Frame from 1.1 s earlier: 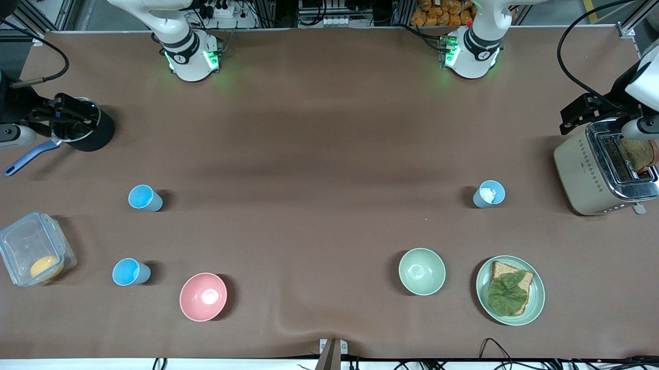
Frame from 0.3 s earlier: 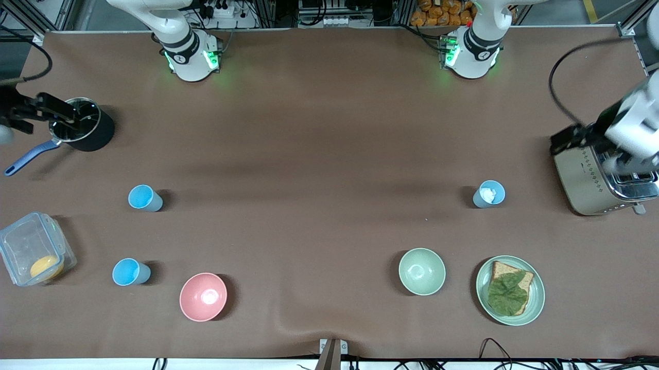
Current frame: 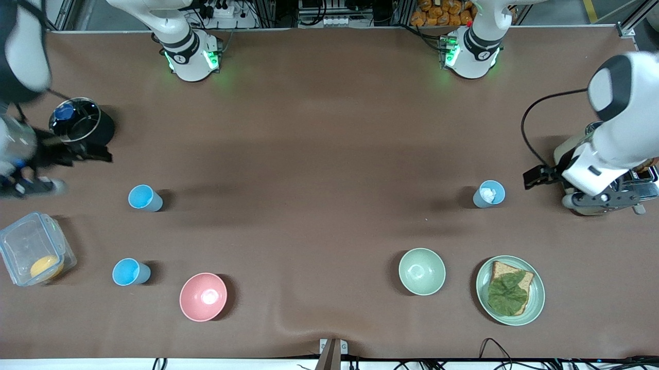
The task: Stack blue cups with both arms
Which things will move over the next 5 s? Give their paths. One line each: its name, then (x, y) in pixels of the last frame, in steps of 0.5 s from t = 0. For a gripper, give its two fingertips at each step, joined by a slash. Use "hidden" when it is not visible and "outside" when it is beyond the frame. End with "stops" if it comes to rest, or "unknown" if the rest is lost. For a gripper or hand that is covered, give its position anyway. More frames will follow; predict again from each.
bright blue cup: (145, 198) (145, 198) (145, 198) (146, 198) (146, 198) (146, 198) (146, 197) (151, 190) (186, 180) (235, 162) (287, 161)
pale blue cup with white contents: (489, 194) (489, 194) (489, 194) (489, 194) (478, 195) (427, 191) (355, 168) (326, 167) stops
robot's left gripper: (528, 186)/(564, 184) (507, 194)/(538, 194) (493, 197)/(522, 197) (490, 196)/(509, 196) (494, 198)/(495, 198) (435, 194)/(436, 194) (362, 167)/(363, 167) (334, 167)/(335, 167) (327, 172)/(340, 172) (354, 161)/(387, 154) (489, 183)/(529, 174)
robot's right gripper: (72, 161)/(108, 157) (87, 182)/(118, 181) (102, 194)/(130, 194) (118, 197)/(144, 196) (119, 197)/(145, 197) (125, 198)/(142, 197) (134, 198)/(134, 198) (138, 191)/(139, 190) (171, 179)/(172, 179) (225, 163)/(226, 163) (277, 159)/(278, 159)

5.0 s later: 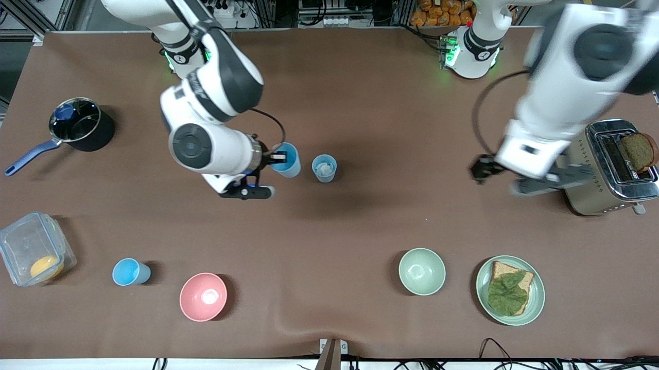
bright blue cup: (285, 160) (307, 163) (323, 165) stops
robot's left gripper: (480, 181)/(520, 172) (526, 178)/(568, 168) (560, 160)/(605, 155) (554, 155)/(598, 150) (555, 144)/(600, 140) (552, 143)/(597, 139) (554, 141)/(598, 136) stops
robot's right gripper: (275, 159)/(276, 159) (305, 160)/(306, 161) (309, 160)/(310, 161) (314, 157)/(315, 157) (310, 155)/(319, 159) (270, 149)/(300, 157) (160, 164)/(195, 165) (71, 158)/(108, 159) (29, 127)/(72, 126) stops

